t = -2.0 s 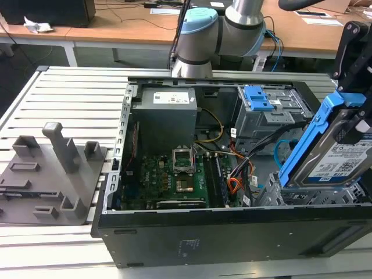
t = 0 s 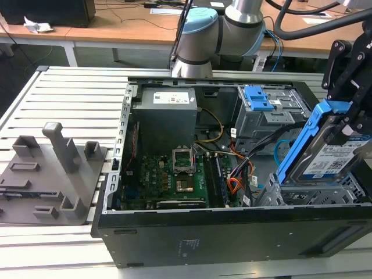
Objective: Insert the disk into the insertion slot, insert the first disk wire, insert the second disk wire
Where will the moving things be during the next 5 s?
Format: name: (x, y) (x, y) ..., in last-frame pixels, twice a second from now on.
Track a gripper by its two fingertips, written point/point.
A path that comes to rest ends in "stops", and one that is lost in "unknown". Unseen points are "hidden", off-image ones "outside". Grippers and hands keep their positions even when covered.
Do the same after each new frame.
hard disk in blue caddy: (331, 152) (329, 155) (326, 159) (324, 162) (322, 164) (320, 166) (319, 169) (316, 172) (310, 179) (305, 186) (299, 194)
gripper: (321, 127)/(330, 141) (319, 129)/(328, 144) (316, 133)/(325, 147) (314, 137)/(322, 151) (312, 139)/(321, 153) (311, 141)/(319, 155) (309, 143)/(317, 157) (308, 145)/(316, 159) (308, 145)/(316, 159) (307, 143)/(317, 161) (309, 148)/(314, 157)

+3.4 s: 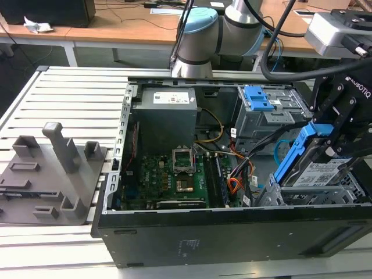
hard disk in blue caddy: (317, 170) (312, 178) (306, 185) (300, 192) (294, 199) stops
gripper: (308, 145)/(316, 159) (308, 145)/(316, 159) (307, 143)/(317, 161) (308, 146)/(315, 159) (312, 152)/(312, 153) (313, 154)/(314, 154) (309, 159)/(310, 159) (306, 164)/(306, 164) (304, 166)/(304, 167) stops

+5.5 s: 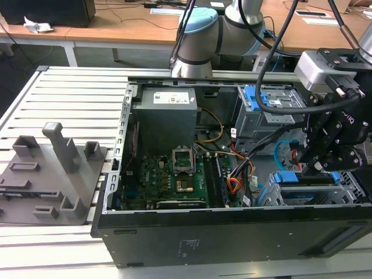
gripper: (302, 163)/(306, 171) (313, 161)/(319, 172) (320, 161)/(325, 172) (320, 159)/(326, 169) (317, 152)/(322, 162) (313, 146)/(318, 155) (309, 139)/(314, 148) (307, 139)/(312, 147) (300, 142)/(304, 151) (298, 144)/(303, 153) (300, 147)/(301, 150)

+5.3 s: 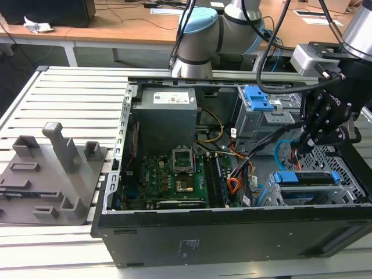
red and orange power wire with black connector: (296, 155) (297, 156) (299, 157) (302, 159) (303, 161) (306, 164) stops
gripper: (300, 147)/(301, 150) (303, 147)/(305, 150) (305, 150)/(307, 153) (308, 156)/(310, 159) (311, 160)/(312, 163) (314, 165)/(315, 168) (315, 167)/(317, 170) (314, 168)/(316, 171) (314, 170)/(315, 173) (312, 172)/(314, 175) (311, 170)/(314, 177)

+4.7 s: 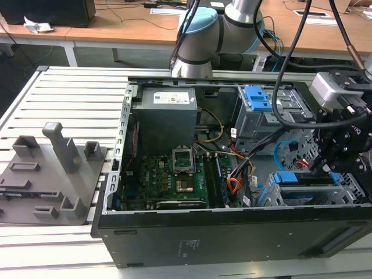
gripper: (312, 172)/(314, 175) (313, 168)/(316, 175) (322, 157)/(326, 164) (329, 153)/(329, 153) (320, 154)/(320, 155) (317, 156)/(318, 156) (317, 156)/(318, 156) (317, 156)/(318, 156) (314, 150)/(319, 160) (303, 138)/(308, 147) (293, 138)/(298, 147)

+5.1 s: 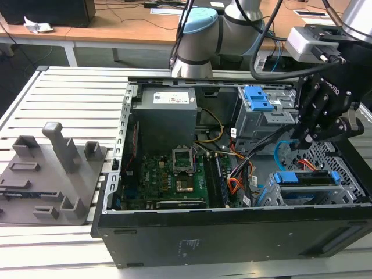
gripper: (293, 138)/(297, 147) (287, 140)/(292, 149) (286, 141)/(291, 150) (288, 144)/(289, 146) (288, 144)/(289, 146) (291, 144)/(293, 147) (292, 146)/(293, 149) (293, 149)/(294, 152) (294, 154)/(296, 157) (295, 158)/(297, 161) (295, 160)/(296, 163)

